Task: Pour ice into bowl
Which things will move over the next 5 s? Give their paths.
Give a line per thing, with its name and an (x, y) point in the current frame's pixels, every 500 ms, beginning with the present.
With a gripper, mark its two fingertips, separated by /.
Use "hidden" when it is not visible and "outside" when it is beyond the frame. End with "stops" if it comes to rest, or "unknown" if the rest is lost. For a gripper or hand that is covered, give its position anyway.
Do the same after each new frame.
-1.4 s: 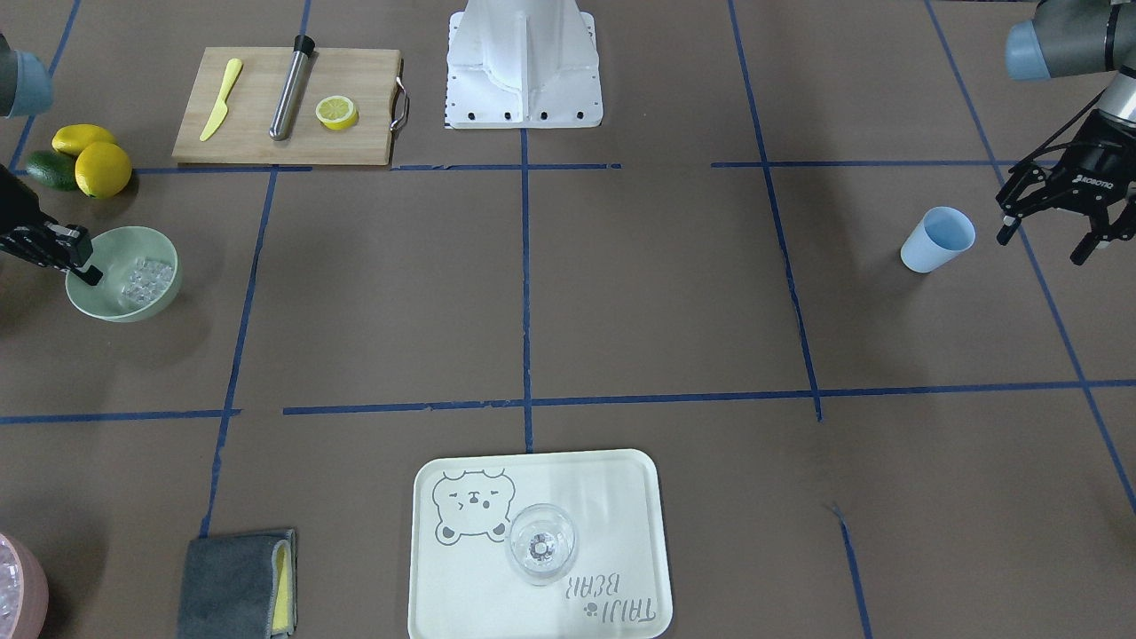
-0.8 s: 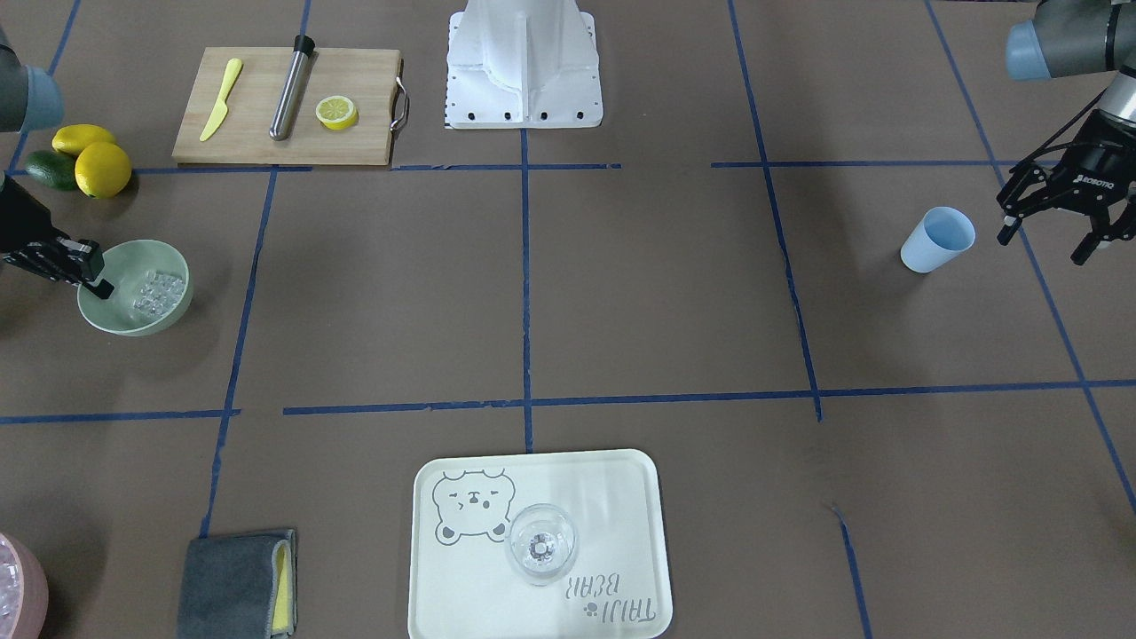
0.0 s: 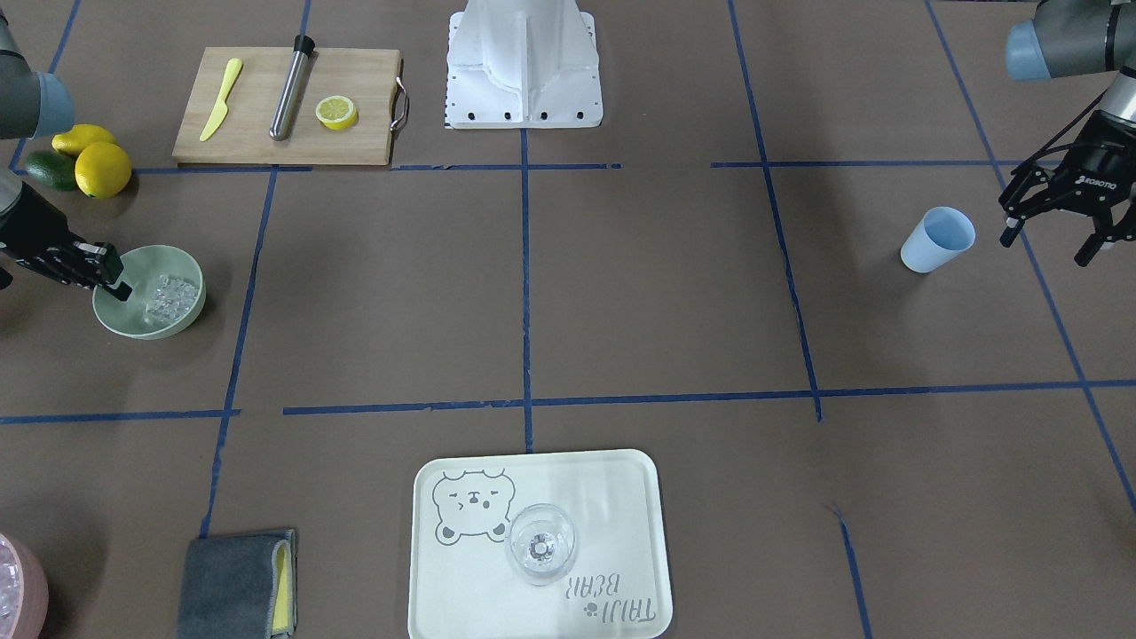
robot's left gripper: (1076, 264)/(1006, 246) (1077, 264)/(1006, 246) (1077, 263)/(1007, 245) (1080, 253)/(1015, 234) outside/(1109, 237) outside outside outside outside outside outside
robot's right gripper: (127, 296)/(119, 296) (139, 289)/(100, 290) (84, 276)/(36, 279) outside outside outside outside outside outside stops

